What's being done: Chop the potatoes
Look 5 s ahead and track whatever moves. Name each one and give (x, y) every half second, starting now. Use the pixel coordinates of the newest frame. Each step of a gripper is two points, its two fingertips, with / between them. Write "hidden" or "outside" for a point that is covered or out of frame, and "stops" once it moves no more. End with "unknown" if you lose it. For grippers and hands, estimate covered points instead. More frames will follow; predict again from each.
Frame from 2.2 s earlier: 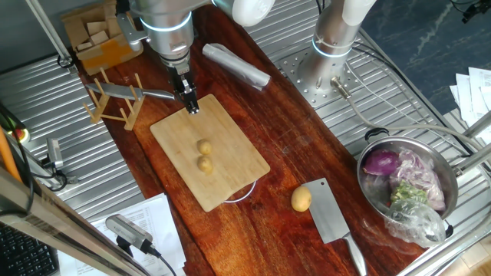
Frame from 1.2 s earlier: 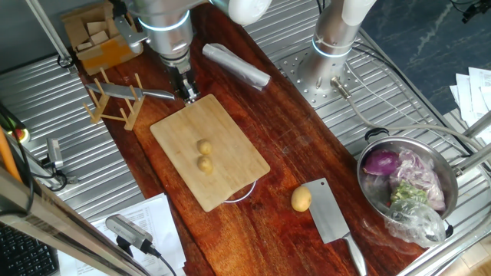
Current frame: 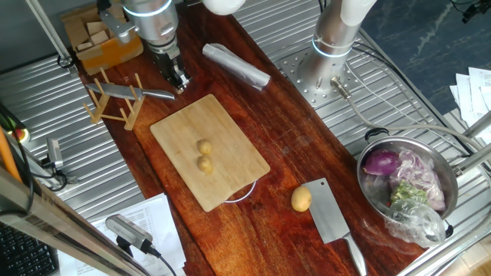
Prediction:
gripper: (179, 91)/(179, 91) (178, 90)/(178, 90) (171, 80)/(171, 80) (172, 82)/(172, 82) (171, 82)/(171, 82) (173, 81)/(173, 81) (172, 81)/(172, 81) (173, 81)/(173, 81) (172, 79)/(172, 79) (159, 68)/(159, 68) (160, 67)/(160, 67)

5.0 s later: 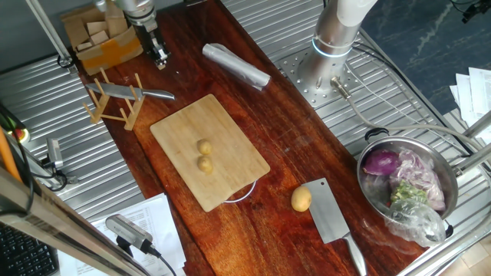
gripper: (160, 67)/(160, 67) (161, 67)/(161, 67) (160, 67)/(160, 67) (160, 67)/(160, 67) (160, 67)/(160, 67) (156, 63)/(156, 63) (152, 61)/(149, 56) (149, 60)/(147, 55) (129, 56)/(125, 48) (131, 56)/(127, 47) (117, 62)/(114, 54)

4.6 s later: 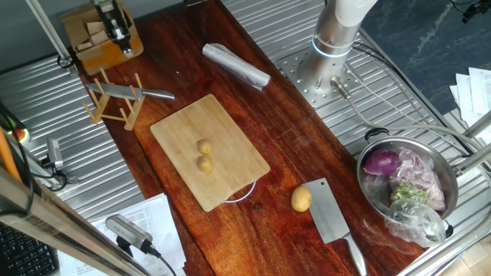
gripper: (128, 56)/(124, 48) (117, 62)/(113, 54) (117, 64)/(114, 57) (118, 69)/(115, 61) (116, 71)/(114, 63) (115, 82)/(113, 73) (116, 82)/(114, 73) (119, 87)/(118, 79) (120, 88)/(119, 79) (121, 92)/(120, 84) (124, 91)/(123, 83)

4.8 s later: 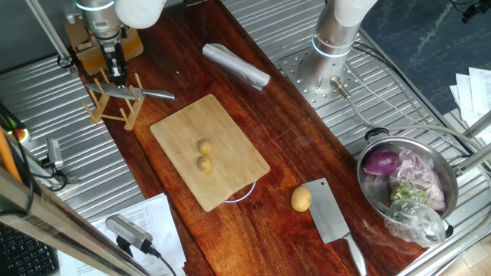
gripper: (124, 91)/(124, 83) (123, 91)/(122, 83) (122, 93)/(121, 84) (120, 95)/(120, 86) (119, 96)/(118, 87) (120, 94)/(119, 86) (123, 93)/(122, 85) (120, 96)/(119, 88) (118, 98)/(118, 90) (119, 99)/(118, 91) (118, 96)/(118, 94)

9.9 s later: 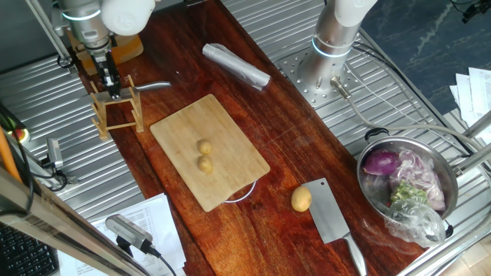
steel chef's knife: (124, 92) (124, 92) (124, 91) (122, 86) (121, 77) (123, 66) (132, 64) (132, 64) (135, 69) (144, 77) (150, 80)
gripper: (119, 101)/(117, 92) (120, 100)/(119, 95) (119, 97)/(119, 97) (118, 95)/(117, 95) (113, 85)/(113, 84) (116, 72)/(116, 72) (130, 70)/(130, 70) (128, 70)/(128, 70) (129, 72)/(129, 72) (145, 85)/(145, 84) (145, 86)/(145, 86)

